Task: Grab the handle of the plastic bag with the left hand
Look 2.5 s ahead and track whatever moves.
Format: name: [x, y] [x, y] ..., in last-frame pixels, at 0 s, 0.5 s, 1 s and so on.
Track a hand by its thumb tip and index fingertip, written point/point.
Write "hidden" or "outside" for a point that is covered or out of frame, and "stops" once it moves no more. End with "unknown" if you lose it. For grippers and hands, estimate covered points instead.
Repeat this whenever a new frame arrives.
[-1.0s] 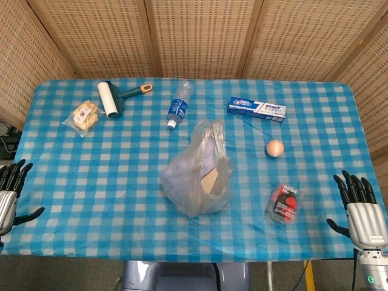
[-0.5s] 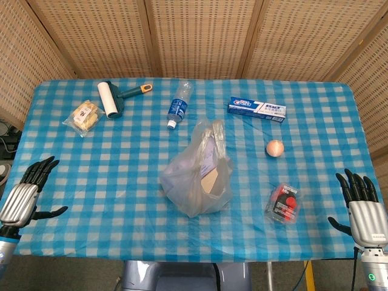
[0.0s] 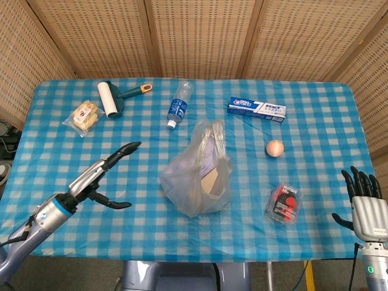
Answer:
translucent plastic bag: [198, 172] [198, 172] [199, 171] [202, 170] [209, 167] [206, 169]
left robot hand: [131, 204]/[140, 143] [182, 197]/[199, 138] [215, 192]/[229, 137] [244, 179]/[259, 132] [258, 150]/[278, 132] [256, 152]/[248, 140]
right robot hand: [333, 214]/[343, 171] [336, 212]/[347, 169] [337, 211]/[349, 168] stops

